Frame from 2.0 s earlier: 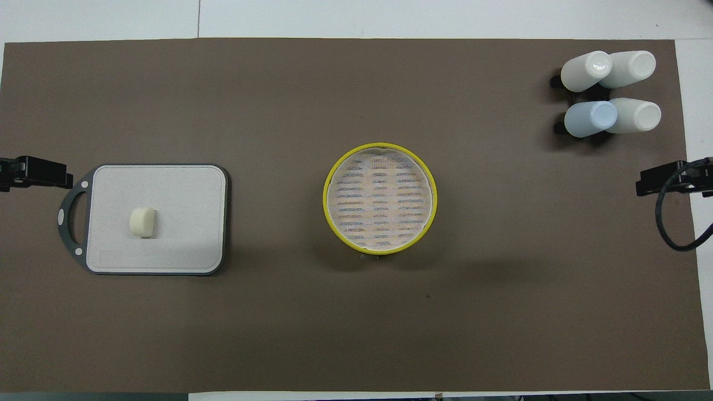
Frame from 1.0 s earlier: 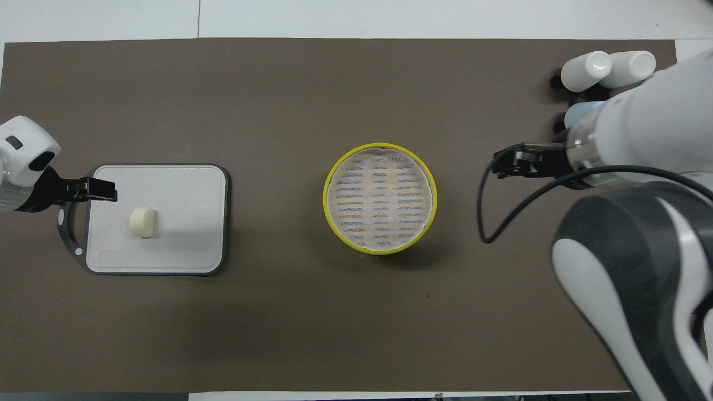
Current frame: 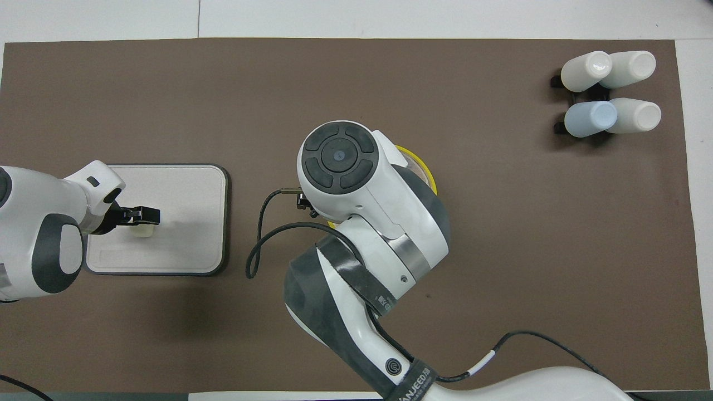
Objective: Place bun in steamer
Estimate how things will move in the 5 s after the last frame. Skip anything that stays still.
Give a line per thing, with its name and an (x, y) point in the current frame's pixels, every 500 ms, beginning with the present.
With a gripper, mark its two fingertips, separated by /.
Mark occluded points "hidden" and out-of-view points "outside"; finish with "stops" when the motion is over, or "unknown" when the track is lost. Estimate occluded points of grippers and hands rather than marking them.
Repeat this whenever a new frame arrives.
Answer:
pale cream bun: (143, 222) (143, 222) (143, 222) (143, 222) (143, 222) (143, 222) (143, 222) (143, 216) (157, 194) (279, 189) (341, 193)
yellow-rimmed steamer lid: (380, 198) (380, 198) (380, 198) (384, 199) (393, 200) hidden hidden hidden (547, 141) stops
robot's left gripper: (152, 219)/(111, 222) (150, 223)/(122, 225) (147, 223)/(127, 225) (128, 206)/(106, 208) (126, 196)/(101, 199) (148, 214)/(114, 219) (156, 223)/(119, 229) (145, 225)/(134, 226) (144, 199)/(137, 201) (284, 190)/(277, 193) (367, 200)/(361, 203)
robot's right gripper: (370, 210)/(321, 206) (361, 207)/(317, 204) (350, 213)/(310, 211) (336, 209)/(325, 208) (340, 187)/(336, 186) (443, 140)/(438, 141) (501, 128)/(496, 129) (496, 132)/(491, 133) (494, 133)/(489, 134) stops

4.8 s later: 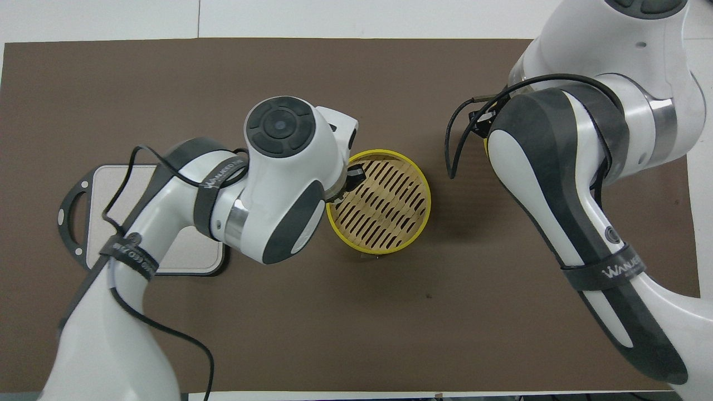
pale cream bun: (341, 193) hidden hidden (378, 204) hidden hidden hidden hidden hidden hidden hidden
yellow-rimmed steamer lid: (547, 141) (547, 141) (543, 143) (527, 146) (465, 172) (410, 186) (386, 189) (385, 193) (383, 196) stops
robot's left gripper: (336, 193)/(329, 196) (379, 208)/(373, 210) (391, 205)/(371, 212) (352, 175)/(309, 195) (185, 149)/(132, 169) (58, 166)/outside (55, 204)/outside (39, 211)/outside (45, 193)/outside (46, 190)/outside (49, 185)/outside
robot's right gripper: (494, 138)/(490, 138) (494, 140)/(490, 141) (491, 141)/(486, 142) (484, 137)/(479, 137) (403, 165)/(398, 164) (338, 179)/(334, 178) (327, 183)/(323, 183) (330, 188)/(326, 187) (328, 193)/(324, 193) (328, 195)/(324, 194) (339, 199)/(317, 196)

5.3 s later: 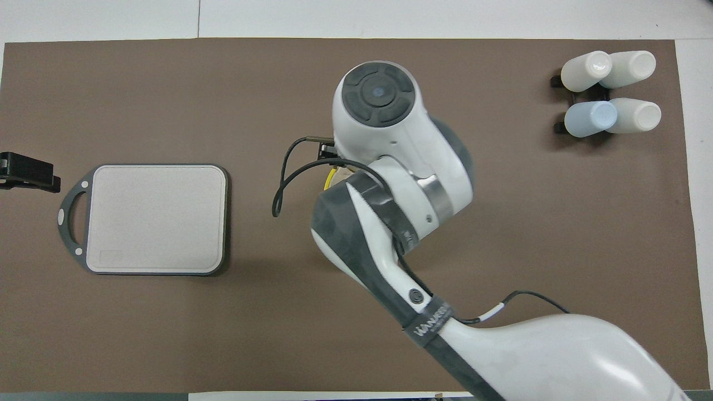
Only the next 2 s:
robot's right gripper: (388, 169)/(342, 163) (541, 136)/(485, 142) (640, 145)/(584, 150) (655, 165)/(599, 168) (661, 162)/(605, 164)

